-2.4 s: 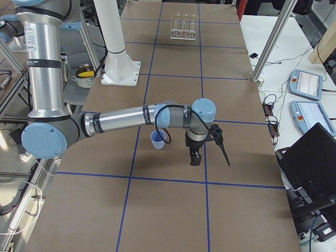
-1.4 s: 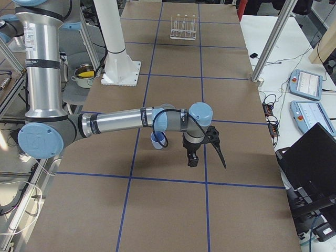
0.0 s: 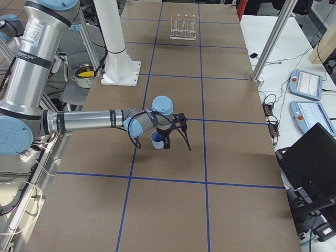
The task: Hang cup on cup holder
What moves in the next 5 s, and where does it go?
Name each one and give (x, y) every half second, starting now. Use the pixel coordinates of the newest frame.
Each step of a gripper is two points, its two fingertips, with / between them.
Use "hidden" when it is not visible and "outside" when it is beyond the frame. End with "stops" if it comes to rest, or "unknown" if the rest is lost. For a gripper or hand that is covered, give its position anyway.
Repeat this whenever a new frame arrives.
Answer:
light blue cup: (158, 140) (158, 140) (158, 140) (159, 138) (160, 134) (163, 129) hidden hidden hidden hidden hidden
robot's left gripper: outside outside outside outside outside outside outside (193, 1)/(193, 2) (193, 10)/(193, 10) (192, 17)/(192, 15) (188, 23)/(189, 19)
robot's right gripper: (164, 131)/(166, 146) (160, 133)/(163, 147) (159, 136)/(162, 150) (157, 136)/(161, 150) (159, 140)/(160, 145) (164, 133)/(164, 134) (169, 121)/(169, 121) (180, 91)/(180, 92) (181, 66)/(180, 66) (176, 55)/(176, 56) (174, 46)/(174, 47)

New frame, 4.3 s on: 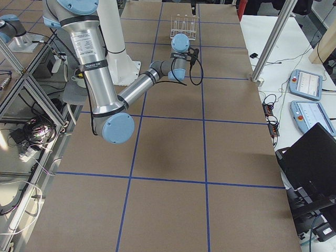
light blue cup: hidden hidden hidden (177, 28) (176, 25) (176, 21) (176, 18) (175, 17) stops
robot's left gripper: (193, 15)/(192, 14) (190, 21)/(190, 18) (185, 24)/(187, 19) (180, 24)/(184, 16) (176, 23)/(181, 15) (176, 23)/(181, 14) (176, 21)/(183, 10) (174, 20)/(181, 8) (172, 19)/(180, 7) (169, 20)/(177, 9) (169, 20)/(177, 9)
robot's right gripper: (178, 58)/(178, 59) (174, 50)/(174, 50) (173, 42)/(173, 43) (174, 34)/(173, 35) (175, 28)/(174, 29) (173, 26)/(173, 27) (172, 25)/(172, 25) (172, 23)/(172, 23) stops

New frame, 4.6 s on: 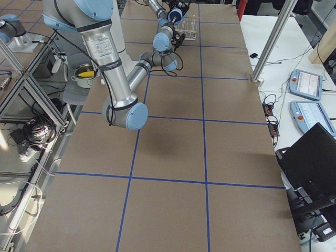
light blue cup: (175, 15) (175, 15) (175, 14) (176, 14) (186, 15) (196, 17) (201, 12) (204, 6) (203, 3) (198, 4) (195, 10)
robot's left gripper: (169, 20)/(177, 9) (169, 20)/(177, 9) (170, 19)/(176, 10) (170, 18)/(176, 9) (183, 15)/(188, 5) (193, 19)/(196, 12) (198, 8)/(200, 5) (201, 2)/(202, 1) outside outside/(196, 3) (193, 6)/(193, 11)
robot's right gripper: (172, 22)/(172, 22) (171, 21)/(171, 22) (171, 21)/(170, 22) (175, 18)/(169, 28) (182, 22)/(177, 36) (192, 43)/(190, 58) (201, 66)/(200, 82) (201, 88)/(204, 104) (202, 99)/(206, 114) (199, 110)/(203, 125) (194, 122)/(199, 138)

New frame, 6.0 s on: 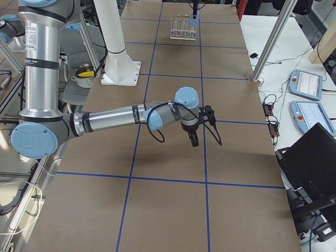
light blue cup: (194, 18) (194, 21) (193, 23) (192, 25) (192, 27) stops
robot's left gripper: (192, 14)/(192, 19) (193, 16)/(193, 21) (192, 19)/(191, 24) (191, 19)/(191, 24) (192, 16)/(191, 21) outside/(192, 4) outside outside outside outside outside
robot's right gripper: (189, 128)/(194, 144) (189, 128)/(194, 144) (189, 128)/(194, 144) (189, 128)/(194, 143) (190, 127)/(194, 143) (191, 131)/(196, 147) (194, 135)/(199, 151) (190, 139)/(195, 156) (189, 138)/(194, 155) (189, 138)/(193, 155) (184, 143)/(187, 160)

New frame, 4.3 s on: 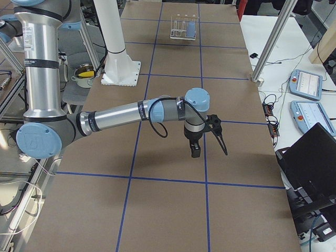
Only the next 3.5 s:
robot's right gripper: (189, 138)/(194, 155) (186, 140)/(190, 157) (181, 148)/(185, 165) stops

